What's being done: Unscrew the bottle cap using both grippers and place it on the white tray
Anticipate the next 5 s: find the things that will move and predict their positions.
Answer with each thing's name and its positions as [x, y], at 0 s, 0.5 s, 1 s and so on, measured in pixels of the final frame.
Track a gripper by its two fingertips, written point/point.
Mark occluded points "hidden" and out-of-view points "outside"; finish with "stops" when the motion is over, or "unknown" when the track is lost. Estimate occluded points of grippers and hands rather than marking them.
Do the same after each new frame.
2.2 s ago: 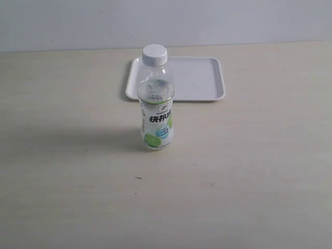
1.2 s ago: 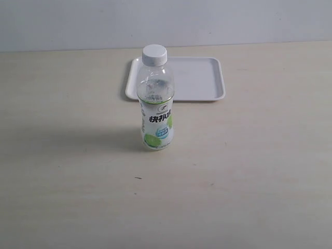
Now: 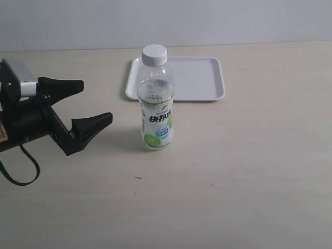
white bottle cap: [155, 55] [155, 55] [155, 55] [155, 55] [155, 55] [154, 54] [153, 54] [155, 55] [159, 59] [160, 59] [163, 60]
robot's left gripper: [88, 87]/[114, 118] [130, 98]/[151, 131] [147, 98]/[168, 130] [156, 95]/[177, 126] [156, 95]/[177, 126] [156, 96]/[177, 125] [160, 101]/[173, 119] [160, 100]/[173, 120] stops

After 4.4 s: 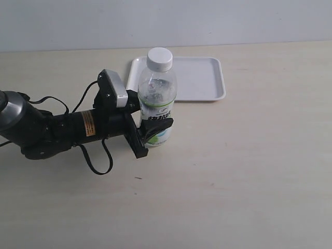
robot's right gripper: outside outside [313, 15]/[314, 15] [193, 46]/[201, 45] [145, 57]/[176, 46] [152, 63]/[177, 53] [153, 62]/[176, 54] [155, 64]/[174, 52] [161, 68]/[169, 49] [167, 69]/[163, 47] [173, 68]/[156, 47]

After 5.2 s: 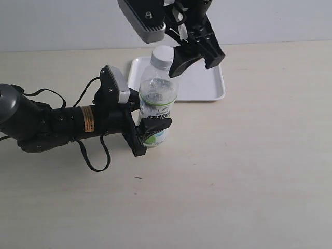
robot's right gripper: [173, 75]/[152, 41] [155, 72]/[166, 41] [143, 59]/[176, 43] [150, 62]/[182, 47] [153, 61]/[178, 49] [154, 62]/[179, 50] [155, 62]/[176, 52] [156, 64]/[174, 51] [167, 68]/[164, 46] [174, 66]/[158, 45] [161, 48]/[160, 47]

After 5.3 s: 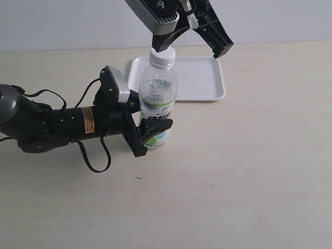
robot's right gripper: [159, 48]/[159, 47] [146, 54]/[162, 24] [147, 60]/[181, 41] [151, 61]/[172, 51] [150, 65]/[166, 50] [156, 70]/[155, 48] [166, 70]/[149, 49] [169, 66]/[145, 50] [169, 66]/[144, 50] [149, 69]/[138, 28] [136, 68]/[160, 41]

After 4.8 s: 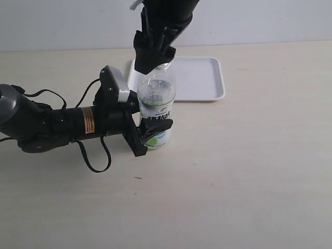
white bottle cap: [159, 55] [159, 56] [159, 55] [158, 54] [154, 54] [146, 36] hidden hidden hidden hidden hidden
robot's right gripper: [140, 70]/[153, 36] [143, 68]/[173, 46] [152, 66]/[170, 54] [155, 68]/[167, 51] [164, 66]/[151, 44] [156, 52]/[133, 30] [203, 0]/outside [207, 14]/[223, 4] [195, 79]/[209, 73] [195, 83]/[209, 78] [194, 86]/[208, 81]

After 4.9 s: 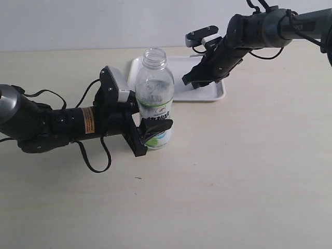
robot's left gripper: [161, 103]/[172, 123] [161, 103]/[172, 123] [161, 103]/[173, 123] [161, 105]/[173, 123] [155, 104]/[175, 135] [134, 105]/[151, 139] [123, 110]/[131, 124] [110, 85]/[110, 85] [28, 44]/[28, 44] [20, 54]/[21, 54] [20, 54]/[21, 54]
robot's right gripper: [194, 86]/[208, 81] [189, 85]/[213, 74] [192, 11]/[221, 1] [193, 11]/[222, 2] [194, 10]/[223, 0] [200, 4]/outside [222, 14]/[223, 14] [244, 38]/[245, 38] outside outside outside

